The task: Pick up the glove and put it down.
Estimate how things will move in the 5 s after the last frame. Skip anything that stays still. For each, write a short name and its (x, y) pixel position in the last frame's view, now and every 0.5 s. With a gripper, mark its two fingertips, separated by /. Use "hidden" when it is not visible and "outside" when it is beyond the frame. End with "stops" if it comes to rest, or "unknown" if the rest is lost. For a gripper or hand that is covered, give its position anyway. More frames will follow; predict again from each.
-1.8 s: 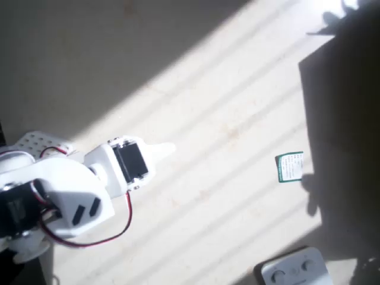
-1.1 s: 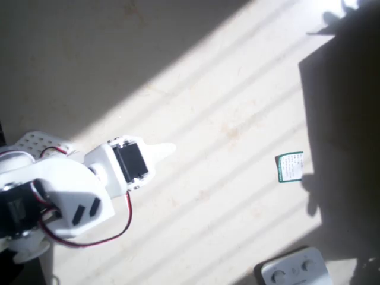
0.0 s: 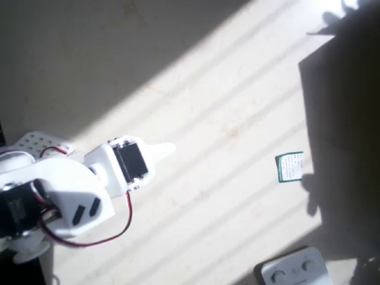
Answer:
gripper: (170, 150)/(170, 150) (172, 150)/(172, 150) (191, 152)/(191, 152) (280, 34)/(280, 34) outside outside outside outside outside outside outside

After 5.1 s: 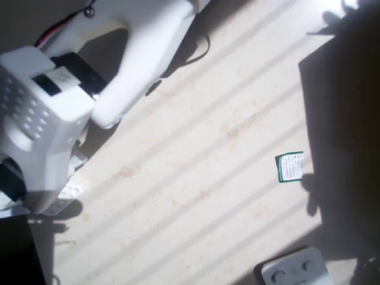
beige knit glove: hidden hidden (360, 116) (347, 169) (325, 173) (321, 172) stops
gripper: outside outside (346, 139)/(352, 138) (333, 189)/(339, 189) (301, 181)/(305, 180) (298, 182)/(303, 181) (291, 183)/(319, 178) (306, 181)/(345, 173) (302, 103)/(339, 85) (288, 99)/(319, 83) (291, 98)/(296, 96)

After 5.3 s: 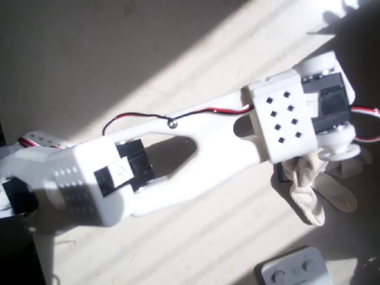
gripper: (293, 98)/(293, 98) (293, 98)/(293, 98) (333, 88)/(333, 88) (304, 101)/(304, 101) (219, 129)/(219, 129) (183, 139)/(183, 139) (180, 140)/(180, 140) (170, 142)/(170, 141) (161, 144)/(161, 144) stops

